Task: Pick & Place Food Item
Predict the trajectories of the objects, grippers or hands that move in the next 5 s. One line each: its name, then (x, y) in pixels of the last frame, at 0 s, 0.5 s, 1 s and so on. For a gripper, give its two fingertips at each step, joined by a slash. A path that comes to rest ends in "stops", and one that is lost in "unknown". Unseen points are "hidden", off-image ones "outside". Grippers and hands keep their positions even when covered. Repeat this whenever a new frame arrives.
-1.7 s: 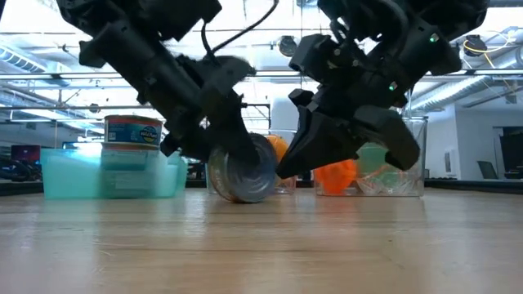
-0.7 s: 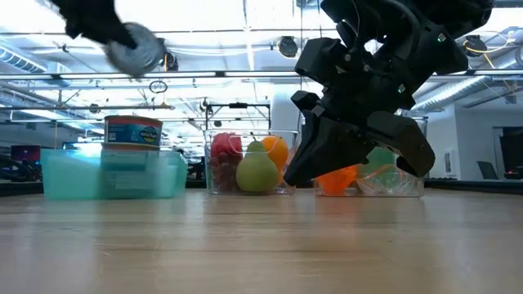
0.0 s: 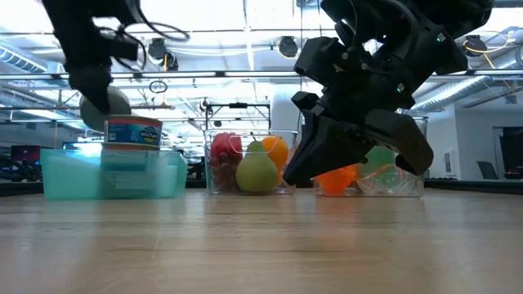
silver-bottomed food can: (105, 109) (111, 132) hidden hidden hidden hidden hidden hidden hidden hidden hidden
blue and red tuna can: (132, 131) (132, 131) (170, 140) (232, 153) (294, 166) (304, 169) stops
orange-rimmed tuna can: (130, 157) (130, 157) (133, 157) (137, 157) (142, 158) (147, 157) (152, 156) stops
food can with white label panel: (129, 185) (129, 185) (132, 185) (137, 185) (142, 185) (147, 185) (151, 185) stops
robot's left gripper: (105, 107)/(106, 113) (117, 134)/(116, 140) (124, 150)/(127, 155) (128, 151)/(130, 156) (121, 169)/(121, 176) (121, 172)/(121, 183) (120, 176)/(118, 190) (118, 171)/(115, 180) (142, 111)/(145, 109) (224, 43)/(228, 23) (263, 121)/(291, 104)
robot's right gripper: (284, 177)/(284, 177) (284, 177)/(284, 177) (284, 177)/(284, 177) (283, 177)/(283, 177) (289, 183)/(289, 183) (288, 183)/(288, 183) (291, 186)/(291, 186) (291, 186)/(291, 186) (291, 186)/(291, 186) (287, 181)/(287, 181) (342, 180)/(342, 180)

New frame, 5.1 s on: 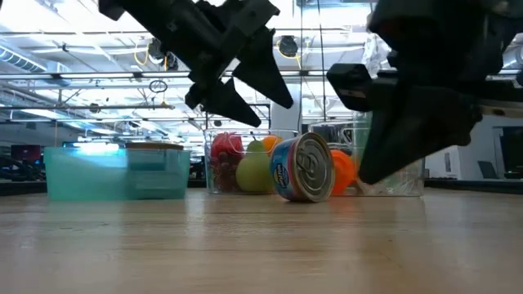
blue and red tuna can: (302, 167) (302, 167) (302, 167) (306, 161) (288, 102) (144, 36) (113, 123) (130, 147) (132, 151) (129, 152) (127, 153)
robot's left gripper: (264, 123)/(293, 106) (274, 137)/(307, 114) (287, 160)/(321, 141) (300, 160)/(316, 153) (291, 106)/(302, 93) (150, 28)/(158, 18) (112, 116)/(125, 108) (128, 150)/(141, 141) (128, 160)/(140, 151) (102, 174)/(130, 156) (109, 166)/(136, 143)
robot's right gripper: (354, 174)/(354, 174) (371, 188)/(371, 188) (365, 189)/(365, 189) (375, 202)/(375, 202) (377, 203)/(377, 203) (378, 204)/(378, 204) (382, 204)/(382, 204) (383, 204)/(383, 204) (384, 205)/(384, 205) stops

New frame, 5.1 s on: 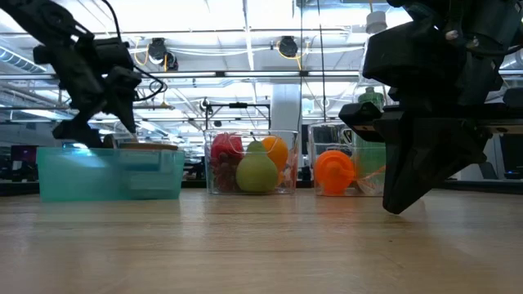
blue and red tuna can: (126, 153) (123, 153) (123, 153) (123, 153) (123, 153) (123, 153) (122, 153) (118, 153) stops
robot's left gripper: (110, 159)/(136, 135) (98, 106)/(118, 81) (148, 78)/(136, 75) (140, 115)/(109, 117) (137, 126)/(101, 126) (138, 135)/(104, 134) (132, 144)/(100, 142) (120, 143)/(113, 143) (118, 138)/(118, 138) (112, 129)/(107, 129) (128, 109)/(127, 106)
robot's right gripper: (387, 205)/(387, 205) (388, 206)/(388, 206) (390, 207)/(390, 207) (380, 213)/(380, 213) (373, 214)/(373, 214) stops

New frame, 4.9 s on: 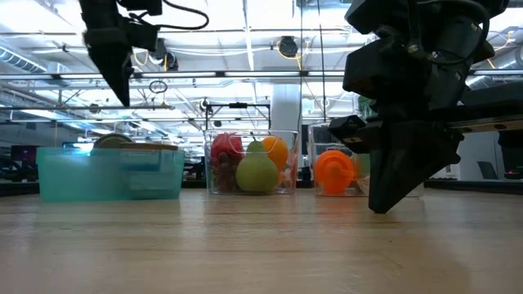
robot's left gripper: (126, 104)/(121, 101) (129, 137)/(128, 132) (132, 133)/(121, 126) (119, 133)/(104, 132) (117, 146)/(106, 146) (117, 138)/(116, 138) (119, 130)/(118, 130) (120, 129)/(108, 132) (115, 149)/(109, 149) (116, 131)/(116, 131) (127, 34)/(127, 34)

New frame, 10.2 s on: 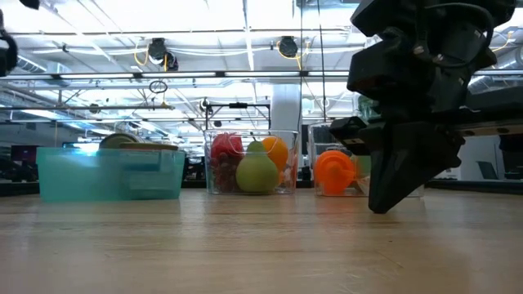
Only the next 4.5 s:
robot's left gripper: outside (101, 25)/(101, 25) (87, 45)/(87, 45) (88, 44)/(88, 44) (87, 45)/(87, 45) (90, 44)/(90, 44) (121, 37)/(121, 37) (130, 36)/(130, 36) (112, 19)/(112, 19) outside
robot's right gripper: (372, 216)/(372, 216) (363, 212)/(363, 212) (363, 213)/(363, 213) (360, 212)/(360, 212) (360, 212)/(360, 212) (359, 212)/(359, 212) (360, 213)/(360, 213) (366, 221)/(366, 221) (363, 218)/(363, 218) (357, 213)/(357, 213)

